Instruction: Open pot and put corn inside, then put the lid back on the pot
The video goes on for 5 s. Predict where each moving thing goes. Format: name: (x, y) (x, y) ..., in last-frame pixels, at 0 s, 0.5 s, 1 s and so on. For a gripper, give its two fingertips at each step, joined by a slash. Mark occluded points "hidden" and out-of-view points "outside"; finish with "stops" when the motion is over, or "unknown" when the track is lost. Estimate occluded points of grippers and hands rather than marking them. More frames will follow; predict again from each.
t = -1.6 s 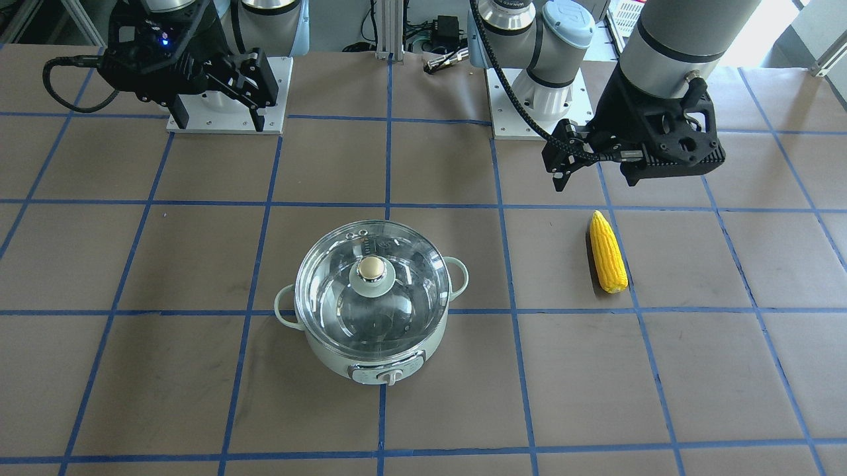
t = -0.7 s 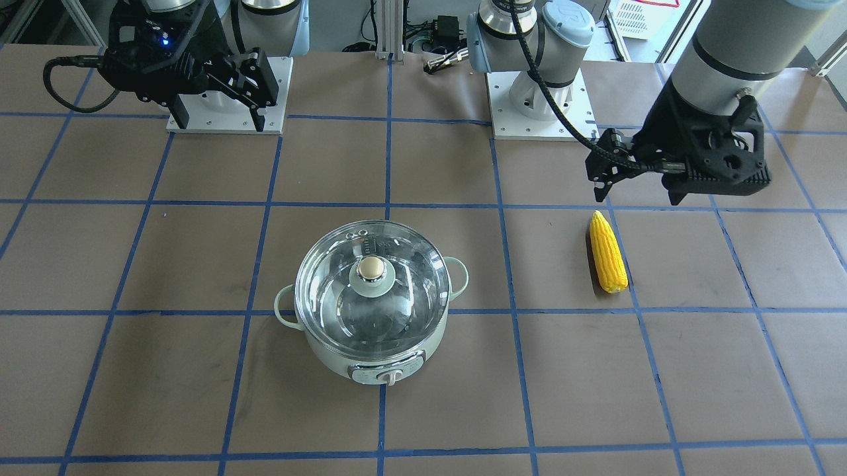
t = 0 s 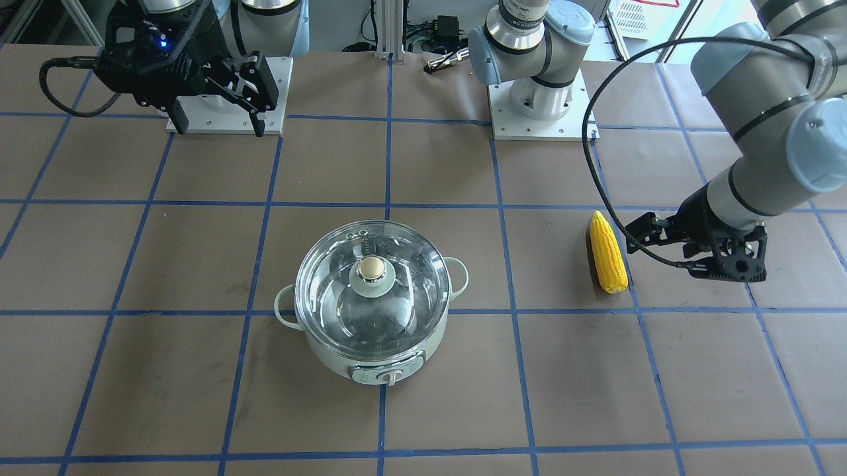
glass pot lid with knob: (372, 284) (372, 284) (372, 284) (372, 284) (372, 284) (372, 284) (372, 284) (361, 278) (285, 233) (210, 187) (169, 162)
yellow corn cob: (607, 253) (607, 253) (607, 253) (606, 252) (604, 251) (604, 257) (604, 263) (594, 269) (522, 271) (449, 274) (404, 277)
robot's left gripper: (682, 252)/(630, 248) (649, 262)/(604, 258) (642, 254)/(598, 251) (624, 261)/(583, 258) (610, 264)/(589, 262) (648, 252)/(625, 254) (645, 264)/(625, 264) (609, 277)/(588, 276) (556, 274)/(534, 273) (461, 268)/(439, 267) (404, 298)/(382, 295)
robot's right gripper: (260, 139)/(188, 135) (308, 206)/(239, 205) (387, 279)/(326, 273) (402, 294)/(345, 288) (398, 287)/(348, 283) (393, 283)/(349, 279) (387, 283)/(354, 280) (384, 279)/(353, 277) (297, 226)/(260, 225) (186, 155)/(146, 155) (179, 144)/(140, 144)

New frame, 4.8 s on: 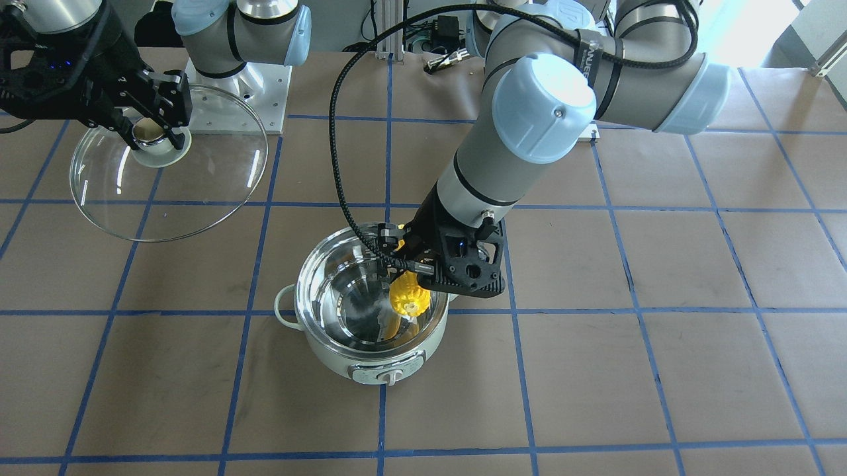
glass pot lid with knob: (168, 163) (171, 162) (173, 162) (175, 162) (177, 164) (216, 191) (281, 236) (345, 280) (359, 284) (366, 284) (372, 284)
yellow corn cob: (409, 275) (399, 279) (388, 283) (381, 290) (379, 305) stops
robot's left gripper: (418, 282)/(396, 279) (399, 304)/(377, 300) (396, 297)/(375, 294) (388, 297)/(368, 294) (405, 287)/(358, 281) (455, 280)/(396, 275) (523, 265)/(457, 261) (592, 249)/(523, 250) (625, 231)/(556, 235) (619, 215)/(552, 220) (605, 212)/(542, 216)
robot's right gripper: (179, 146)/(140, 146) (180, 143)/(141, 143) (182, 143)/(143, 143) (185, 144)/(146, 144) (186, 146)/(148, 146) (189, 149)/(151, 149) (260, 187)/(223, 187) (358, 269)/(324, 267) (383, 277)/(351, 276) (387, 275)/(356, 275) (391, 275)/(360, 275)

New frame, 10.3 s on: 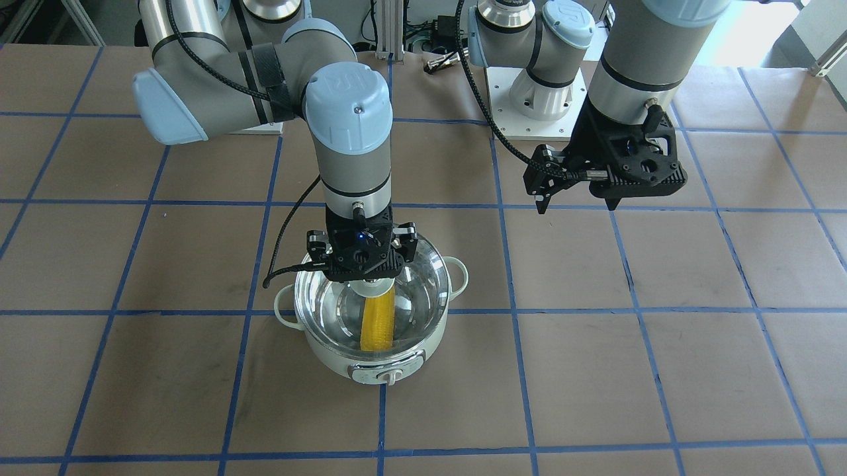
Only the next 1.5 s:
robot's right gripper: (389, 278)/(342, 281) (292, 217)/(221, 219) (199, 160)/(122, 158) (207, 156)/(133, 155)

